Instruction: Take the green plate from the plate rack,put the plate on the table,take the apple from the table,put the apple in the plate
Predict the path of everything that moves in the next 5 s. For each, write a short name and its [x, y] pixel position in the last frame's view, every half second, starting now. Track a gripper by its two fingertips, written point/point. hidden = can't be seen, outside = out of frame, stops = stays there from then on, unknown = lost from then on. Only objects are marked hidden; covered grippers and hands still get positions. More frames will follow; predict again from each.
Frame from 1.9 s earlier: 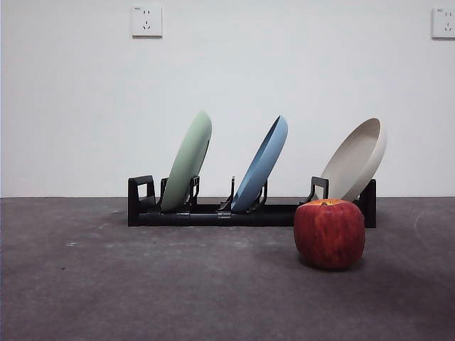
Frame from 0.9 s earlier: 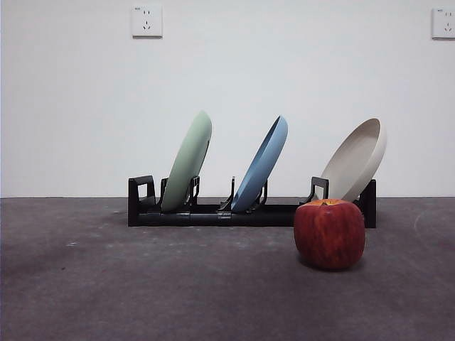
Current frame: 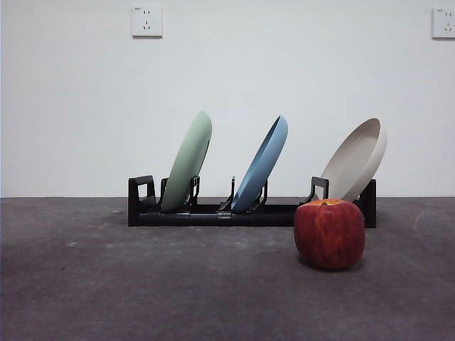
green plate: [187, 161] [187, 161] [187, 161] [187, 161] [187, 161] [185, 132] [159, 85] [139, 118] [161, 228] [180, 252] [180, 257]
left gripper: outside [52, 26]/[82, 0] [118, 66]/[154, 42] [171, 110]/[204, 94] [191, 141]/[213, 138] [192, 100]/[200, 102] [173, 52]/[180, 56] [158, 100]/[163, 109] [169, 228]/[171, 247] [189, 238]/[194, 259] [204, 203]/[221, 211]

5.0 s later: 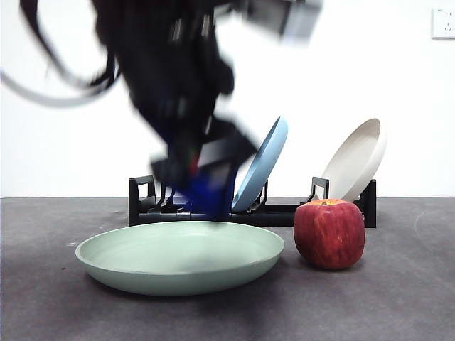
red apple: [329, 234] [329, 234] [329, 234] [328, 211] [289, 175] [207, 200] [192, 234] [188, 233] stops
left gripper: [205, 213]/[220, 221] [199, 54]/[227, 55] outside outside outside outside outside outside outside outside outside
right gripper: outside [353, 81]/[410, 122] [302, 204]/[359, 205] [303, 218]/[361, 208] [263, 181]/[319, 172] [179, 206]/[237, 195] [162, 244]/[228, 231] [213, 130]/[279, 146] outside outside outside

